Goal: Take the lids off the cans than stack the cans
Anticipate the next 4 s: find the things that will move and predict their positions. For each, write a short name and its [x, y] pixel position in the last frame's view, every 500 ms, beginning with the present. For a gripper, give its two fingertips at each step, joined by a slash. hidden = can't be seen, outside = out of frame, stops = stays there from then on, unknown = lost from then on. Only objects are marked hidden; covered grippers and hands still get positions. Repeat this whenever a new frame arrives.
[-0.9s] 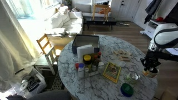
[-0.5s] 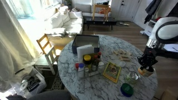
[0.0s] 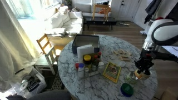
orange-labelled tin can: [142, 74] [141, 77] [138, 75] [137, 75] stops
gripper: [140, 73]/[139, 73] [139, 76]/[138, 76] [136, 75]/[134, 75] [135, 74]/[134, 74] [135, 74]/[134, 74] [135, 74]/[134, 74] [134, 74]/[133, 74] [133, 74]/[132, 74] [134, 74]/[131, 74]

